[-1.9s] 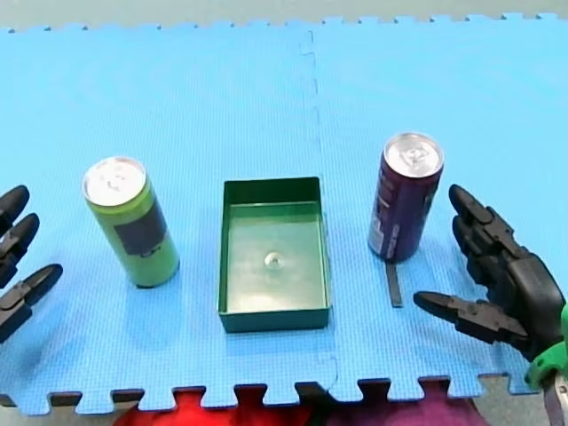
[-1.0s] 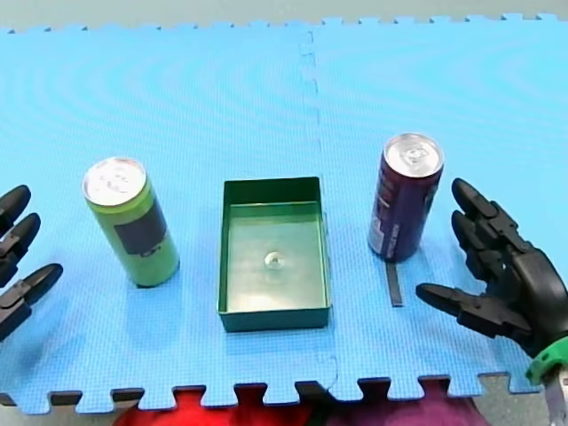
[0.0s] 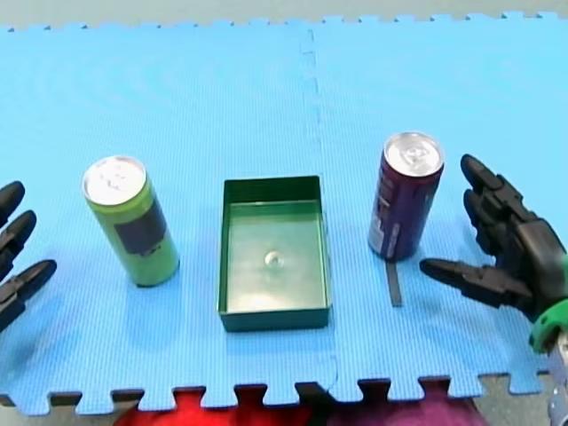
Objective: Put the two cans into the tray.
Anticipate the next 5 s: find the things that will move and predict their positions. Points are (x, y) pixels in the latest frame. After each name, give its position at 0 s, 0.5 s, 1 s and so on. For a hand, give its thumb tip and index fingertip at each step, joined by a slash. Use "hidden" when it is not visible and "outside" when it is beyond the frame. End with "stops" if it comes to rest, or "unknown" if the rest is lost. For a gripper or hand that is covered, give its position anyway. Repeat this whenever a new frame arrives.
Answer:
left robot hand: (54, 264)/(20, 185) (51, 267)/(16, 187) (48, 269)/(12, 189) (48, 269)/(12, 189) (45, 267)/(9, 188) stops
right robot hand: (422, 264)/(464, 158) (419, 260)/(461, 154) (409, 253)/(450, 147) (397, 249)/(440, 142) (391, 244)/(435, 138) (385, 243)/(429, 135) (379, 240)/(421, 133) (376, 236)/(420, 129) (374, 231)/(419, 125) (374, 225)/(418, 121) (373, 222)/(418, 118)

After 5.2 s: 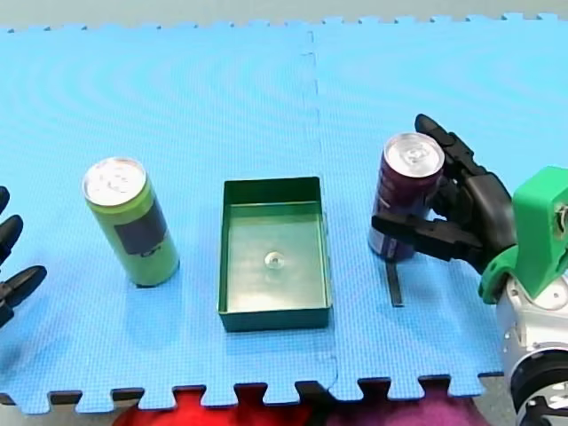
purple can: (406, 197) (406, 197) (405, 196) (399, 202) (406, 201) (413, 196) (412, 183) (407, 147) (388, 132) (363, 116) (351, 116)
left robot hand: (44, 269)/(5, 190) (42, 270)/(3, 190) (43, 269)/(3, 189) (43, 268)/(2, 188) (43, 263)/(1, 185) (42, 260)/(0, 183) (46, 262)/(4, 182) (57, 266)/(16, 186) (67, 267)/(29, 187) (78, 268)/(43, 188) (82, 265)/(48, 186)
right robot hand: (373, 221)/(418, 117) (370, 222)/(416, 118) (369, 222)/(414, 118) (353, 228)/(380, 150) (356, 225)/(387, 149) (361, 218)/(394, 145) (360, 203)/(396, 129) (354, 163)/(398, 92) (336, 150)/(376, 75) (312, 136)/(349, 55) (300, 138)/(333, 54)

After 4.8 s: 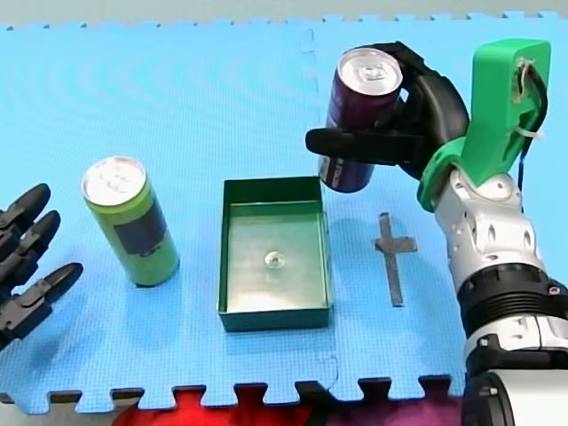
purple can: (359, 119) (338, 111) (320, 120) (302, 132) (291, 143) (288, 153) (291, 165) (293, 172) (293, 175) (292, 178) (295, 180)
left robot hand: (81, 266)/(46, 186) (83, 263)/(50, 185) (84, 259)/(53, 181) (84, 261)/(53, 184) (84, 262)/(53, 185) (83, 264)/(51, 187) (79, 267)/(46, 189) (76, 268)/(43, 189) (73, 267)/(40, 188) (70, 268)/(37, 188) (67, 266)/(34, 186)
right robot hand: (309, 139)/(343, 58) (286, 137)/(317, 49) (268, 150)/(295, 60) (252, 164)/(276, 73) (241, 174)/(264, 83) (238, 183)/(259, 94) (243, 196)/(262, 108) (245, 202)/(265, 117) (245, 204)/(267, 120) (244, 207)/(269, 124) (245, 208)/(272, 124)

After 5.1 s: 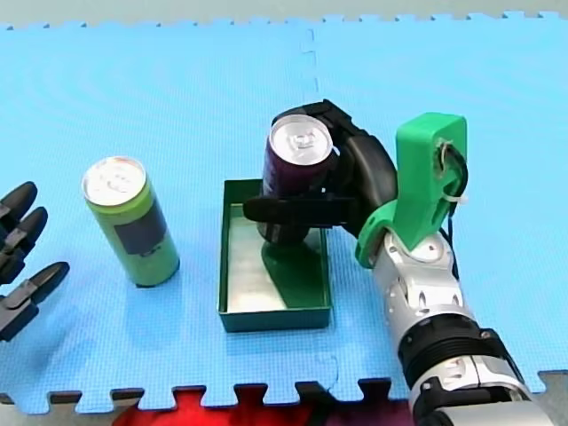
purple can: (296, 180) (301, 181) (303, 185) (302, 196) (300, 203) (299, 203) (298, 203) (294, 198) (295, 195) (303, 197) (300, 199)
right robot hand: (246, 208)/(272, 123) (252, 209)/(277, 125) (255, 213)/(278, 129) (254, 225)/(277, 143) (254, 231)/(275, 149) (253, 232)/(273, 149) (254, 232)/(273, 145) (261, 220)/(290, 111) (263, 216)/(296, 106) (276, 220)/(304, 108) (289, 222)/(316, 114)

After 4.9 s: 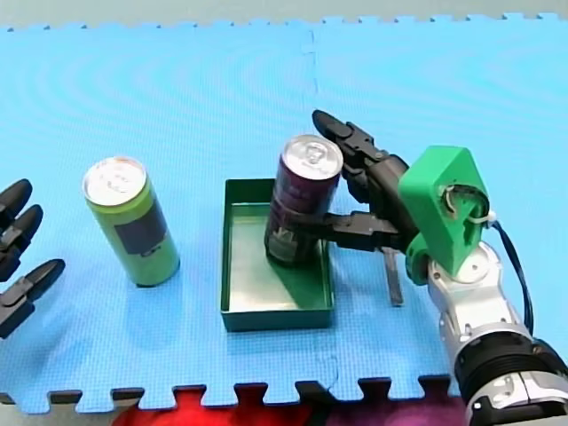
purple can: (303, 199) (283, 202) (279, 202) stops
left robot hand: (63, 263)/(28, 182) (64, 263)/(30, 183) (65, 263)/(31, 182) (63, 261)/(29, 181) (60, 261)/(26, 181) (58, 263)/(24, 183) (56, 267)/(22, 187) (66, 264)/(35, 184) (85, 262)/(39, 170) (103, 273)/(43, 162) (106, 273)/(44, 162)
right robot hand: (288, 223)/(315, 114) (299, 220)/(320, 113) (303, 214)/(322, 108) (323, 214)/(341, 112) (337, 219)/(354, 119) (361, 225)/(379, 124) (395, 237)/(419, 136) (409, 243)/(436, 144) (413, 245)/(441, 151) (415, 241)/(442, 151) (415, 241)/(443, 151)

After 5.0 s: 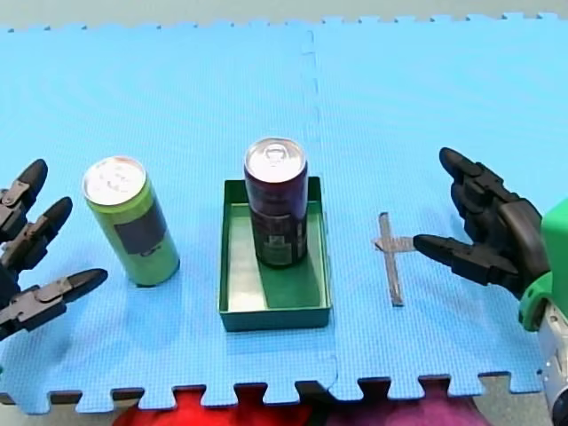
left robot hand: (106, 273)/(44, 162) (113, 276)/(53, 168) (118, 271)/(59, 165) (125, 266)/(68, 160) (132, 260)/(77, 155) (140, 271)/(95, 163) (140, 278)/(104, 172) (140, 272)/(104, 167) (145, 260)/(109, 157) (151, 255)/(114, 153) (159, 253)/(123, 151)

